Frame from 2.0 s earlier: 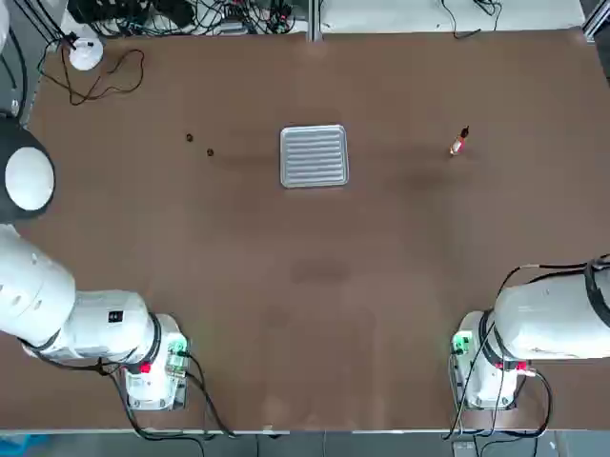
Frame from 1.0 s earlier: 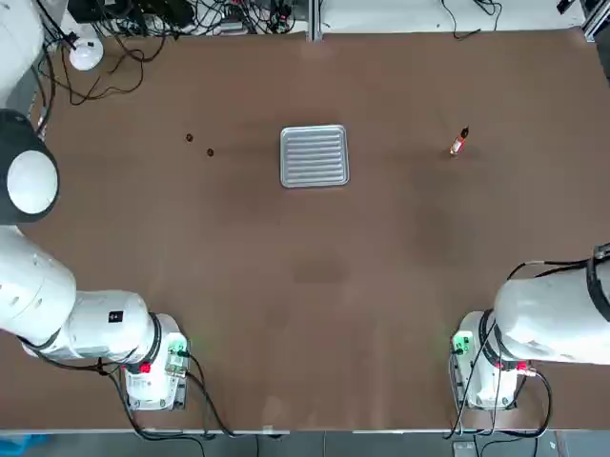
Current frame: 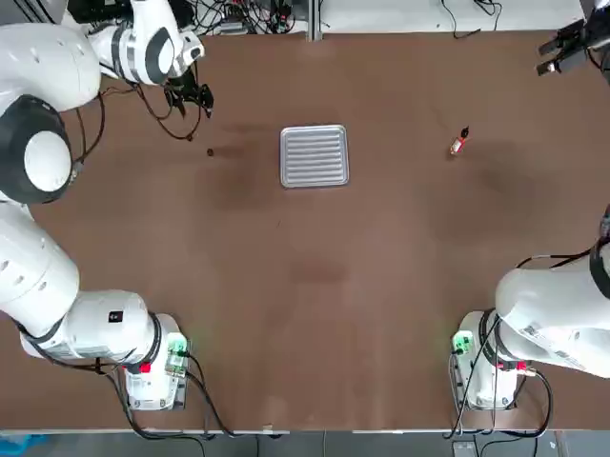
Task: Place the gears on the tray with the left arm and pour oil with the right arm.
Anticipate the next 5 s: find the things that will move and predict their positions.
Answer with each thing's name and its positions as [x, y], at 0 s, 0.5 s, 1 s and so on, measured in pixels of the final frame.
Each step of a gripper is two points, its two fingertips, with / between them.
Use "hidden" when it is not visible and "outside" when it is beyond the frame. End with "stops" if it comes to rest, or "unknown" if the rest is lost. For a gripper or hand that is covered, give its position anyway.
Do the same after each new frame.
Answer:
small dark gear: [210, 152] [210, 152] [210, 152] [210, 152] [210, 152] [210, 152] [210, 152] [210, 152] [210, 152] [230, 144] [251, 135]
small oil bottle with red label: [458, 143] [458, 143] [458, 143] [458, 143] [458, 143] [458, 143] [458, 142] [458, 142] [458, 141] [463, 121] [468, 102]
left gripper: [184, 117]/[209, 118] [193, 133]/[217, 134] [198, 145]/[221, 146] [199, 149]/[221, 150] [198, 151]/[219, 152] [197, 153]/[217, 154] [199, 154]/[217, 154] [201, 155]/[217, 154] [207, 153]/[213, 153] [227, 145]/[234, 144] [248, 136]/[255, 135]
right gripper: [539, 50]/[538, 71] [511, 86]/[513, 107] [483, 105]/[486, 129] [471, 114]/[474, 137] [463, 121]/[465, 142] [456, 129]/[457, 147] [456, 131]/[457, 144] [457, 132]/[457, 144] [457, 131]/[457, 143] [462, 112]/[462, 121] [466, 92]/[467, 100]

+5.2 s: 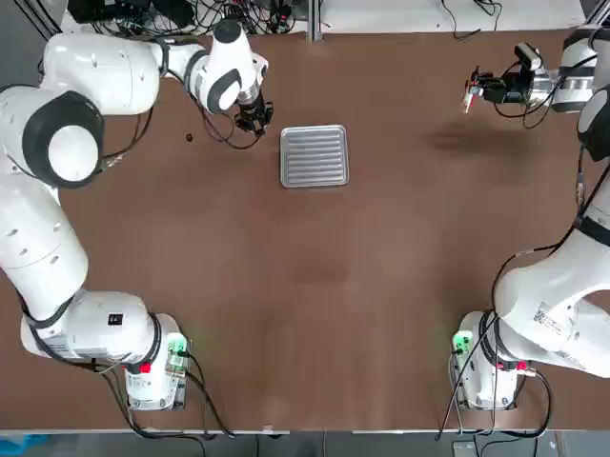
small dark gear: [259, 131] [285, 142] [308, 154] [314, 163] stops
small oil bottle with red label: [470, 94] [473, 79] [473, 71] [461, 89] [447, 102] [434, 115] [419, 111] [414, 97] [409, 97] [401, 100] [394, 100]
left gripper: [256, 132]/[263, 131] [282, 143]/[289, 142] [304, 154]/[311, 153] [302, 158]/[314, 156] [277, 142]/[295, 139] [253, 126]/[276, 123] [220, 124]/[244, 123] [190, 126]/[212, 128] [177, 131]/[198, 135] [177, 135]/[197, 138] [180, 136]/[197, 139]
right gripper: [468, 84]/[469, 91] [471, 69]/[472, 76] [470, 61]/[471, 67] [457, 81]/[457, 85] [442, 93]/[442, 98] [428, 105]/[428, 110] [414, 103]/[414, 107] [408, 88]/[410, 92] [404, 87]/[406, 92] [396, 89]/[398, 95] [389, 89]/[391, 95]

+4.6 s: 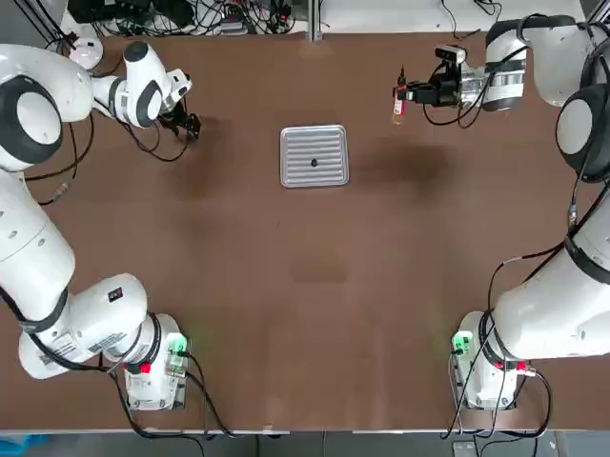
small dark gear: [190, 138] [190, 138] [190, 138] [224, 130] [259, 121] [290, 132] [306, 149] stops
small oil bottle with red label: [399, 101] [393, 100] [393, 99] [387, 101] [382, 104] [379, 105] [379, 106] [378, 106] [372, 108] [364, 110] [343, 109]
left gripper: [177, 135]/[197, 138] [180, 136]/[196, 139] [186, 137]/[193, 138] [221, 130]/[227, 129] [256, 122]/[262, 121] [288, 133]/[294, 131] [303, 149]/[310, 148] [304, 154]/[316, 150] [287, 134]/[305, 129] [266, 110]/[290, 103] [230, 83]/[255, 79]
right gripper: [395, 89]/[396, 95] [388, 89]/[390, 95] [388, 89]/[390, 94] [383, 90]/[385, 96] [378, 92]/[380, 97] [376, 92]/[377, 98] [375, 94]/[377, 100] [375, 95]/[376, 101] [368, 97]/[370, 102] [360, 99]/[361, 104] [339, 97]/[340, 102]

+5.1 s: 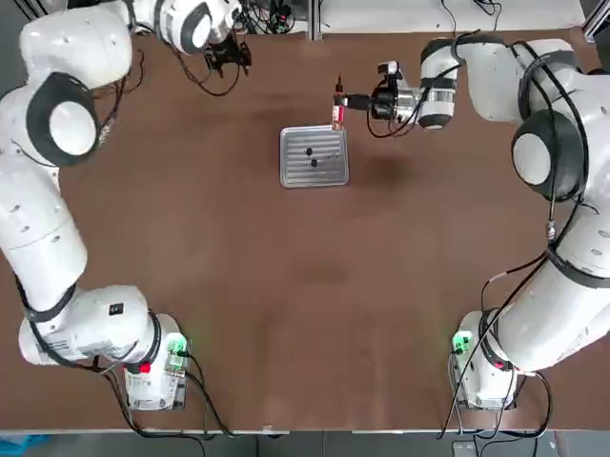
small oil bottle with red label: [338, 109] [331, 106] [329, 115] [327, 125] [324, 132] [322, 138] [319, 144] [325, 136] [356, 111] [404, 117] [439, 124]
left gripper: [222, 77]/[247, 74] [193, 69]/[218, 62] [170, 57]/[197, 54] [148, 46]/[176, 46] outside outside outside outside outside outside outside
right gripper: [335, 97]/[335, 101] [328, 93]/[329, 98] [325, 103]/[328, 111] [322, 113]/[328, 123] [320, 121]/[327, 133] [318, 127]/[324, 139] [315, 133]/[322, 146] [320, 125]/[328, 136] [350, 98]/[356, 108] [399, 104]/[403, 111] [434, 114]/[437, 119]

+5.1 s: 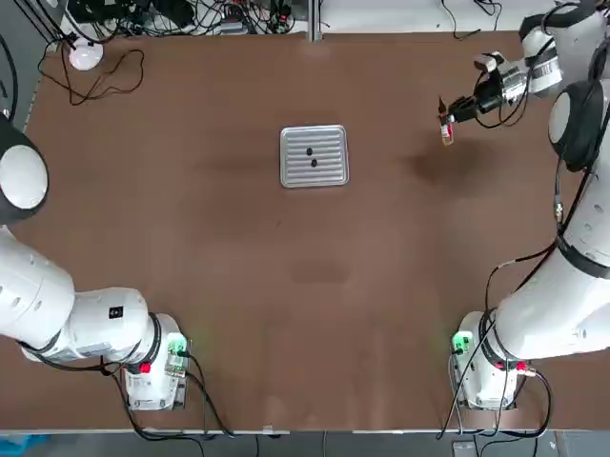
small oil bottle with red label: [445, 125] [465, 129] [464, 142] [464, 149] [465, 153] stops
right gripper: [440, 116]/[443, 121] [461, 119]/[463, 129] [461, 134]/[462, 145] [462, 141]/[464, 153] [463, 144]/[464, 156] [463, 147]/[464, 159] [462, 149]/[463, 161] [461, 144]/[462, 167] [470, 141]/[473, 169] [498, 118]/[504, 149] [520, 77]/[531, 108]

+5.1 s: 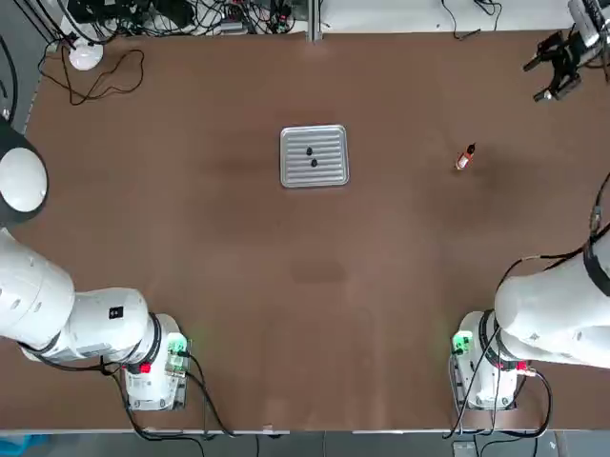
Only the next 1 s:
right gripper: [524, 69]/[536, 99] [558, 29]/[575, 24] [543, 26]/[567, 17]

